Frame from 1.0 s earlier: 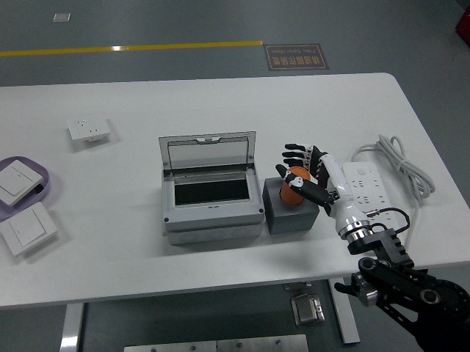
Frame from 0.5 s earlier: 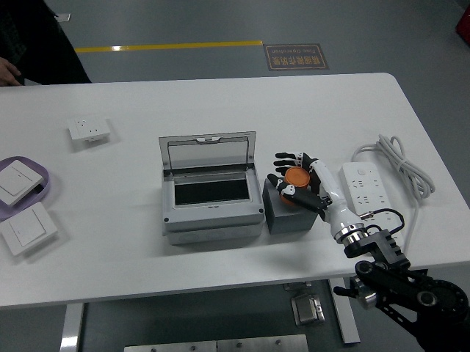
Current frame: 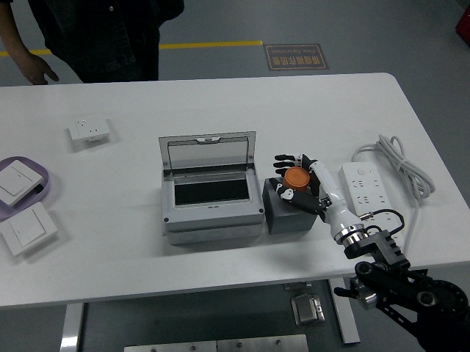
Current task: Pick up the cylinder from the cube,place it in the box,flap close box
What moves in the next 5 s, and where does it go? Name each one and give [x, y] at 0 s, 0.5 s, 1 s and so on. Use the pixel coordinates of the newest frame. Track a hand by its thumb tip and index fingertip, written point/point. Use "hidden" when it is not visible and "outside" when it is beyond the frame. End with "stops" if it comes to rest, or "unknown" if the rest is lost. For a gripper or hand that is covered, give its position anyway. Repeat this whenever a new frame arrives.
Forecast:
orange cylinder: [295, 186] [295, 186] [295, 186] [291, 186] [275, 173] [243, 169] [219, 186] [213, 185] [197, 191] [194, 194] [194, 194]
black and white robot hand: [270, 180]/[275, 157] [276, 177]/[276, 158] [278, 175]/[275, 161] [277, 175]/[272, 167] [259, 163]/[252, 155] [224, 166]/[217, 154] [201, 196]/[192, 175] [195, 195]/[186, 174] [179, 204]/[179, 177] [156, 180]/[164, 144] [167, 128]/[175, 106]
human hand on the left: [58, 80]/[46, 84] [125, 85]/[119, 108] [178, 115]/[154, 155] [181, 136]/[159, 169] [182, 137]/[161, 171] [183, 136]/[160, 172] [182, 136]/[161, 173] [183, 135]/[162, 174] [183, 135]/[162, 174] [183, 131]/[161, 173] [183, 131]/[161, 174]
human hand on the right: outside [235, 100]/[248, 117] [231, 131]/[258, 164] [232, 136]/[257, 166] [233, 134]/[257, 166] [232, 133]/[258, 165] [232, 132]/[257, 166] [231, 132]/[258, 166] [230, 131]/[257, 167] stops

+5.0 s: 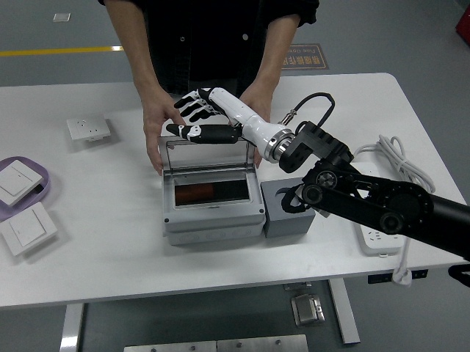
transparent box lid: [208, 151] [208, 151] [210, 186] stops
black and white robot hand: [167, 128]/[175, 106] [187, 139]/[195, 120] [182, 178]/[187, 155] [193, 184]/[198, 164] [274, 109]/[279, 97] [387, 67]/[390, 59] [436, 58]/[439, 53] [446, 63]/[450, 58] [445, 64]/[449, 60] [440, 63]/[443, 58] [453, 63]/[458, 57]
human hand on the left: [183, 131]/[161, 174] [184, 133]/[162, 174] [185, 135]/[161, 172] [157, 75]/[158, 106] [68, 67]/[60, 77] outside outside outside outside outside outside
human hand on the right: [230, 128]/[257, 166] [231, 128]/[257, 166] [230, 135]/[261, 160] [216, 118]/[238, 136] outside outside outside outside outside outside outside

